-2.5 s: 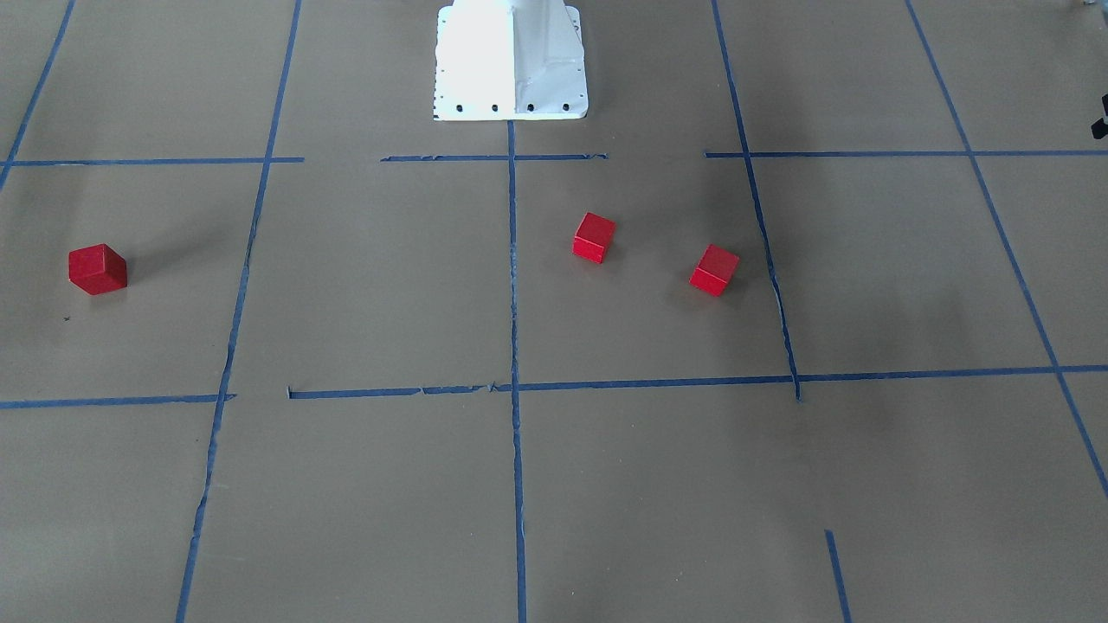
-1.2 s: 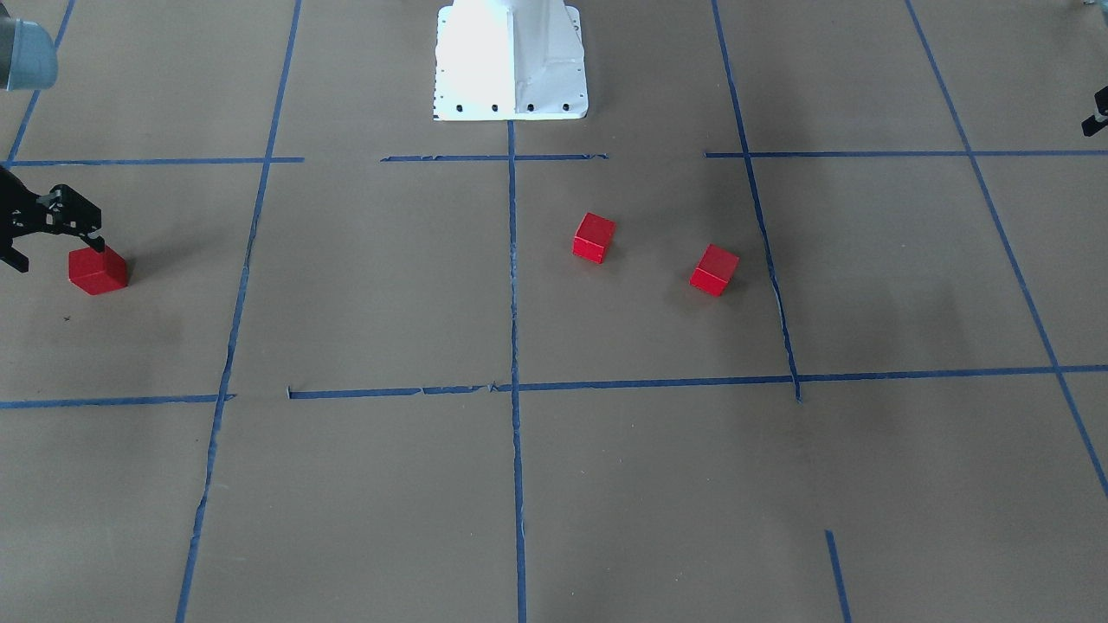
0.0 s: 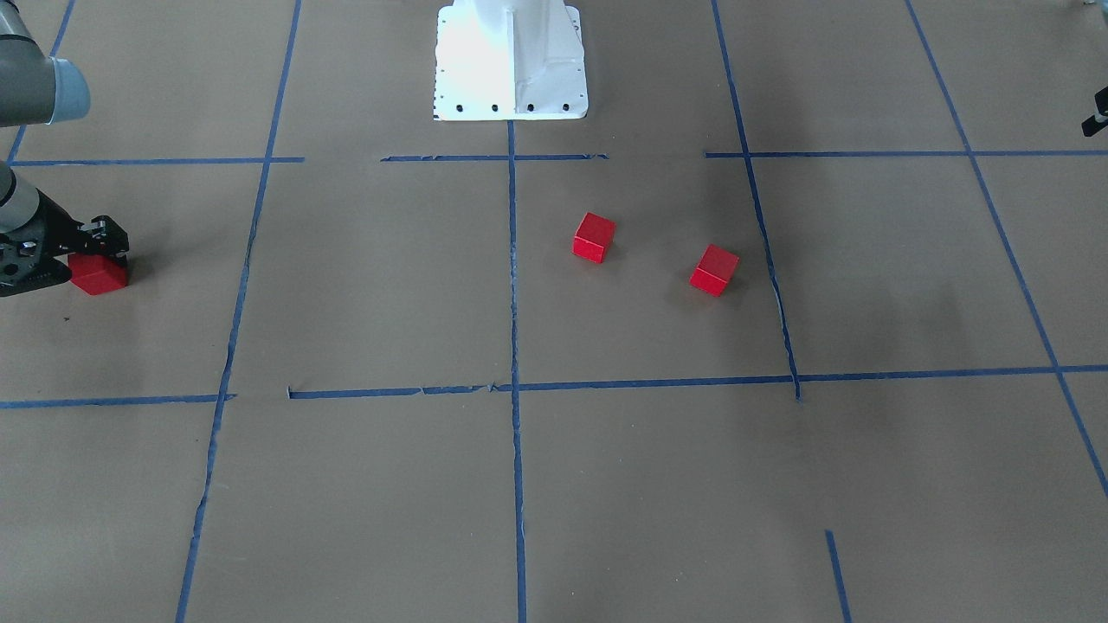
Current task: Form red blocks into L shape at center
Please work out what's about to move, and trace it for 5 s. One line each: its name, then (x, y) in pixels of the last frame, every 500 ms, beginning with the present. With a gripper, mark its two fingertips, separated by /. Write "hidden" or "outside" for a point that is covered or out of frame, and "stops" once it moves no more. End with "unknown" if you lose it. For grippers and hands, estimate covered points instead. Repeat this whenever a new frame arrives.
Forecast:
red cube: (99, 268) (142, 279) (231, 279) (383, 263) (459, 259) (514, 257) stops
robot's left gripper: outside/(1087, 129) outside/(1086, 128) outside/(1086, 128) outside/(1086, 128) outside/(1086, 129) outside/(1086, 129) outside/(1086, 129) outside/(1086, 129) outside/(1088, 132) outside/(1099, 151) outside/(1079, 167)
robot's right gripper: (128, 263)/(77, 275) (143, 268)/(106, 278) (264, 275)/(225, 283) (432, 257)/(395, 259) (518, 248)/(483, 246) (537, 259)/(504, 257) (541, 260)/(501, 259) (551, 263)/(490, 261) (445, 305)/(372, 308) (163, 368)/(78, 386) outside

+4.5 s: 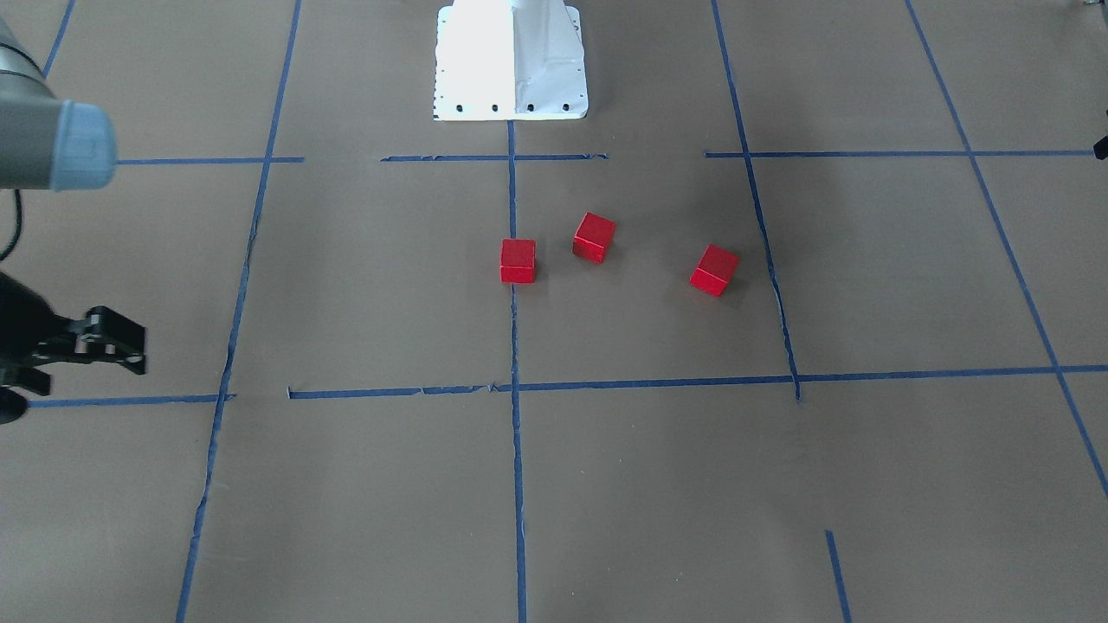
red cube: (594, 237) (594, 237) (594, 237) (594, 237) (594, 237) (594, 237) (594, 237) (586, 239) (565, 260) (545, 282) (527, 294)
robot's left gripper: outside/(1099, 152) outside/(1071, 167) (960, 202)/(891, 180) (754, 215)/(689, 199) (664, 239)/(605, 225) (629, 239)/(573, 225) (615, 244)/(561, 232) (601, 248)/(568, 241) (617, 279)/(583, 275) (580, 316)/(544, 316) (539, 297)/(504, 298)
robot's right gripper: (145, 368)/(59, 387) outside outside stops

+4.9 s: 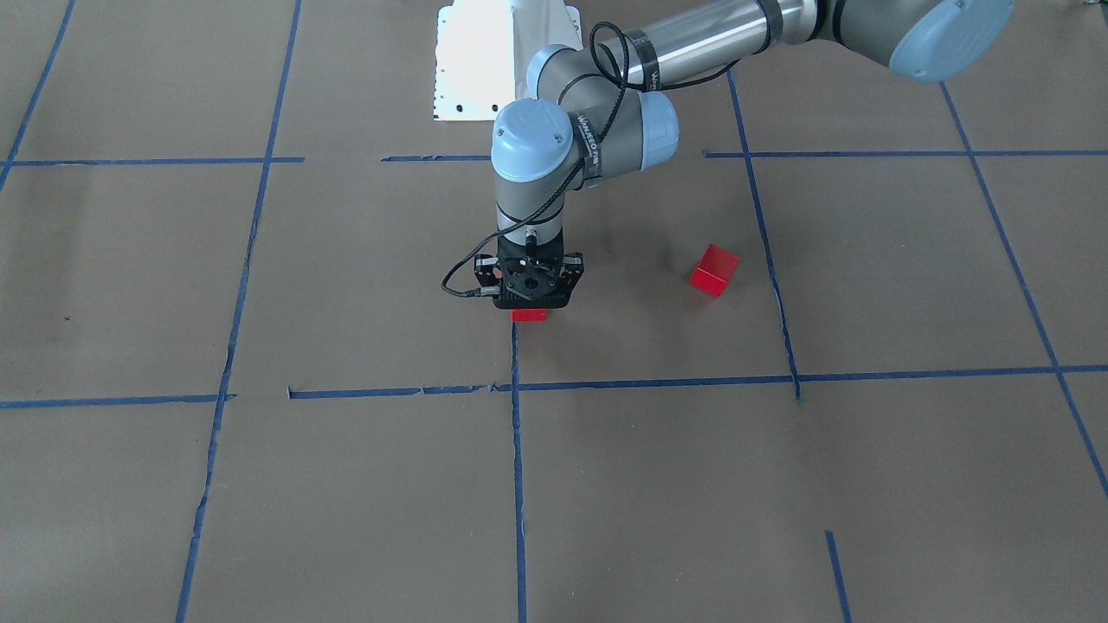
red cube: (530, 298) (518, 285) stops
robot's left gripper: (547, 304)/(512, 305) (531, 288)/(497, 288) (532, 287)/(498, 287) (534, 288)/(499, 288) (535, 288)/(500, 288) (534, 288)/(500, 287) (543, 286)/(492, 285) (560, 289)/(499, 288) (676, 297)/(614, 285) (746, 283)/(688, 258) (752, 293)/(697, 268)

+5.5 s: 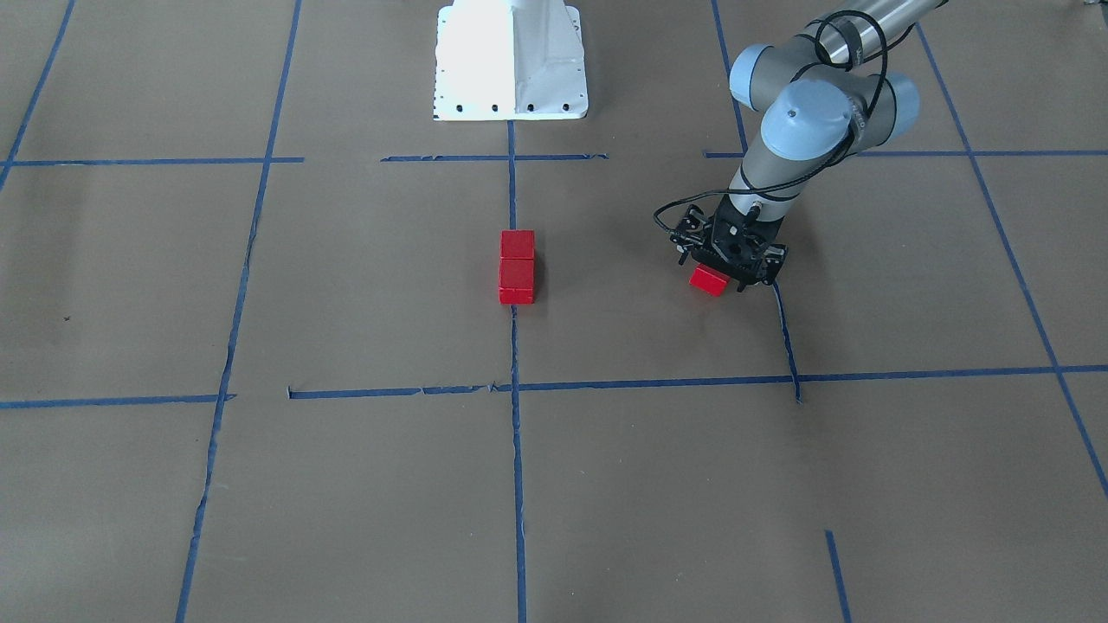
red cube: (715, 270) (703, 268) (683, 264) (646, 255) (618, 265) (590, 276) (562, 287) (558, 285) (555, 283) stops
robot's left gripper: (738, 287)/(685, 263) (721, 279)/(673, 257) (696, 279)/(664, 268) (661, 259)/(628, 264) (638, 245)/(620, 270) (593, 263)/(593, 293) (564, 279)/(567, 309) (558, 273)/(561, 303) (558, 276)/(563, 305) (553, 272)/(556, 301) (551, 271)/(554, 300)

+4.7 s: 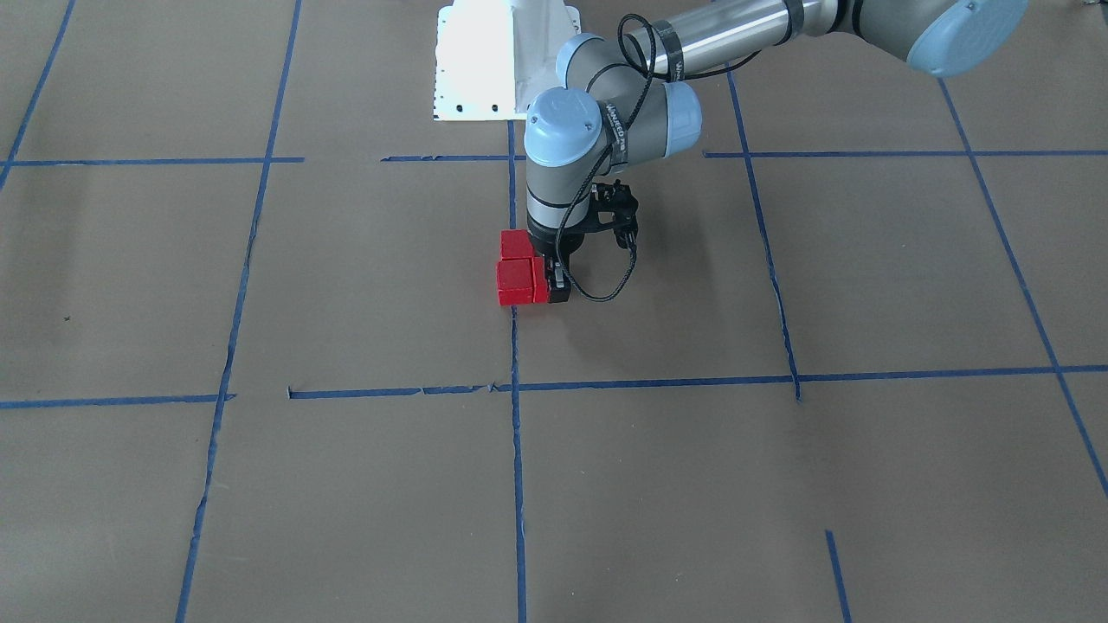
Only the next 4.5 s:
robot's left gripper: (552, 271)/(555, 301) (551, 271)/(555, 300) (552, 265)/(553, 303) (559, 239)/(555, 290) (633, 189)/(605, 234) (786, 179)/(732, 202) (1003, 206)/(932, 205) outside outside outside

